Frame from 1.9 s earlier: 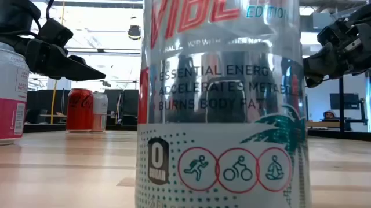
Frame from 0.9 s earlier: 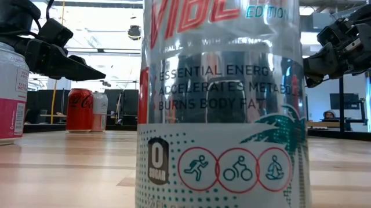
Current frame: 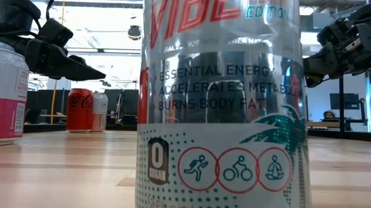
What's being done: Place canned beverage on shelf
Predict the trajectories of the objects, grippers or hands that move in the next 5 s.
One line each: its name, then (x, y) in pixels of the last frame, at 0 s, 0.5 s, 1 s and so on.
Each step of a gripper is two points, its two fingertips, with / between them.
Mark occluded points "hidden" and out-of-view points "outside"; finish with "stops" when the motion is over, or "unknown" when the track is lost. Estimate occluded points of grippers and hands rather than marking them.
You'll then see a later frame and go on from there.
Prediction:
robot's left gripper: (104, 76)/(94, 72) (102, 83)/(97, 64) (105, 65)/(94, 42) (115, 43)/(103, 23) (136, 49)/(128, 34) (151, 46)/(140, 30) (154, 50)/(143, 37) (154, 51)/(143, 37) stops
robot's right gripper: (290, 69)/(289, 70) (290, 69)/(289, 70) (289, 63)/(288, 64) (280, 17)/(279, 19) outside outside outside/(222, 4) (230, 25)/(218, 43) (223, 50)/(212, 62) (231, 58)/(220, 68) (233, 49)/(224, 59)

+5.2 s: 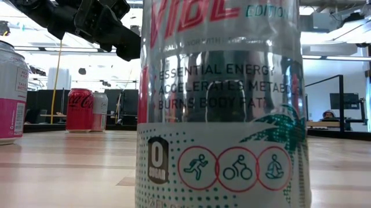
robot's left gripper: (153, 53)/(142, 39) (154, 52)/(143, 39) (153, 53)/(143, 40) (153, 54)/(143, 41) (152, 57)/(142, 44) (152, 57)/(142, 44) (151, 59)/(141, 46) stops
robot's right gripper: (247, 35)/(239, 45) (267, 46)/(268, 49) (277, 62)/(282, 65) (280, 79)/(286, 80) (278, 79)/(286, 80) (270, 66)/(279, 67) (269, 61)/(277, 62) (276, 74)/(276, 74) (279, 82)/(279, 82) (283, 83)/(283, 83) (286, 84)/(286, 84)

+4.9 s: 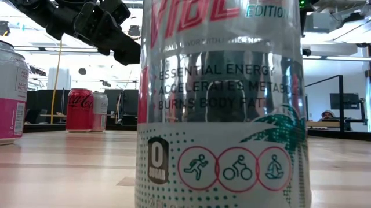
robot's right gripper: (286, 84)/(286, 84) (286, 84)/(286, 84) (289, 86)/(290, 86) (298, 86)/(298, 86) (296, 86)/(296, 86) (294, 86)/(294, 86) (294, 101)/(294, 101) (293, 101)/(293, 101) (293, 101)/(293, 101) (287, 90)/(287, 90) (254, 48)/(254, 48)

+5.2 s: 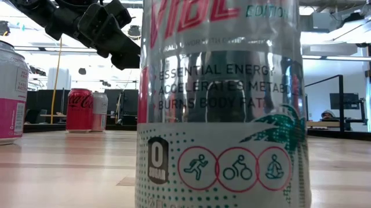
robot's left gripper: (149, 65)/(142, 50) (135, 47)/(123, 25) outside outside outside outside outside outside outside outside outside
robot's right gripper: (237, 29)/(237, 29) outside outside outside outside outside outside outside stops

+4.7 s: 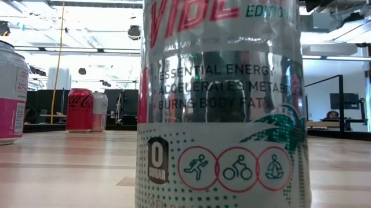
robot's left gripper: outside outside outside (206, 34)/(201, 23) (210, 79)/(205, 71) (220, 90)/(215, 82) (222, 99)/(217, 91) (214, 85)/(210, 76) (183, 40)/(180, 31) (133, 10)/outside (112, 25)/(107, 13)
robot's right gripper: outside outside outside (248, 24)/(247, 25) (254, 41)/(254, 41) (254, 47)/(253, 47) (254, 48)/(254, 48) (254, 48)/(254, 48) (253, 46)/(253, 47) (241, 37)/(241, 37) (222, 29)/(222, 30)

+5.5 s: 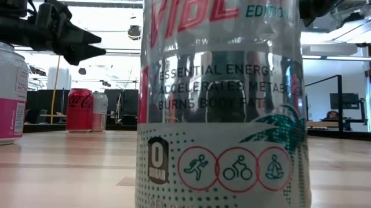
robot's left gripper: (105, 51)/(101, 40) (105, 68)/(101, 57) (104, 73)/(100, 62) (100, 83)/(96, 74) stops
robot's right gripper: (213, 34)/(213, 36) (213, 49)/(214, 57) (216, 55)/(217, 62) (216, 57)/(217, 64) (216, 57)/(218, 65) (215, 63)/(219, 70) (210, 80)/(217, 82) (213, 70)/(217, 74) (238, 50)/(239, 55) (252, 70)/(254, 72) (250, 76)/(254, 79)

